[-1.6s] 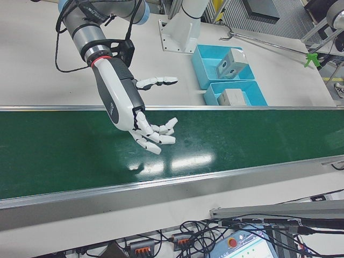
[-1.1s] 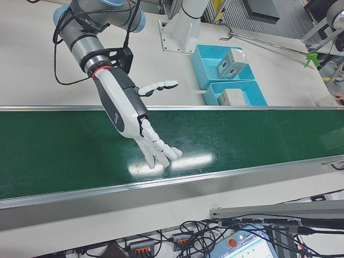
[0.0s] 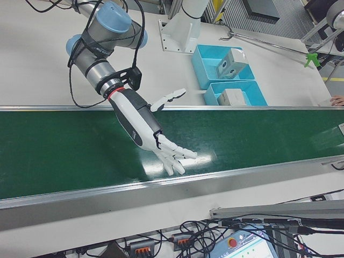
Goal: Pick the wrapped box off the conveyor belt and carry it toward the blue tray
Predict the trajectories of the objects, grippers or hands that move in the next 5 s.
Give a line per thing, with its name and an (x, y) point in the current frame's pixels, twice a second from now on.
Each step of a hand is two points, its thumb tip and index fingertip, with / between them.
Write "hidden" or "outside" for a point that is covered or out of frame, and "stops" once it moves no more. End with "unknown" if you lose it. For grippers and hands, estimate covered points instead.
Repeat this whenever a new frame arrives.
plastic-wrapped white box: (343, 124) (343, 125) (343, 125) (343, 125) (343, 126) (340, 126) (336, 126) (330, 127) (325, 127) (319, 127) (313, 128)
white five-fingered robot hand: (185, 90)/(197, 156) (188, 91)/(200, 156) (191, 91)/(203, 156) (189, 90)/(200, 155) (184, 88)/(191, 155) (184, 87)/(191, 154) (186, 87)/(194, 153) (192, 92)/(201, 156) (196, 97)/(206, 159) (197, 100)/(205, 161) (197, 100)/(205, 160)
human hand: (332, 104)/(330, 99) (336, 104)/(334, 99) (340, 103)/(338, 99) outside outside outside outside outside outside outside outside

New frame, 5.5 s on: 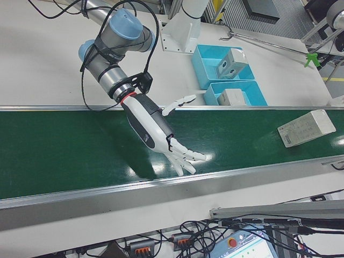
plastic-wrapped white box: (307, 128) (300, 128) (293, 129) (285, 129) (278, 129) (270, 130) (262, 130) (254, 131) (246, 131) (237, 131) (229, 131)
white five-fingered robot hand: (196, 97)/(206, 158) (195, 97)/(205, 157) (195, 97)/(205, 157) (195, 98)/(205, 156) (197, 100)/(206, 157) (198, 102)/(207, 158) (199, 103)/(208, 158) (199, 104)/(208, 158) (199, 106)/(208, 158) (202, 108)/(212, 157) (207, 111)/(217, 157)

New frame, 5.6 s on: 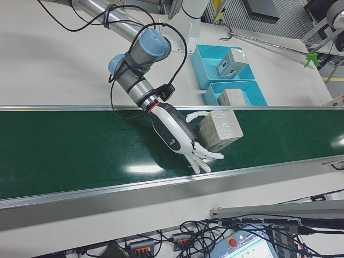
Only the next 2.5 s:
plastic-wrapped white box: (219, 131) (232, 112) (246, 92) (258, 76) (254, 80) (250, 84)
white five-fingered robot hand: (212, 114)/(224, 157) (229, 95)/(238, 136) (246, 76)/(253, 114) (260, 59)/(266, 96) (257, 52)/(267, 93) (253, 46)/(268, 91)

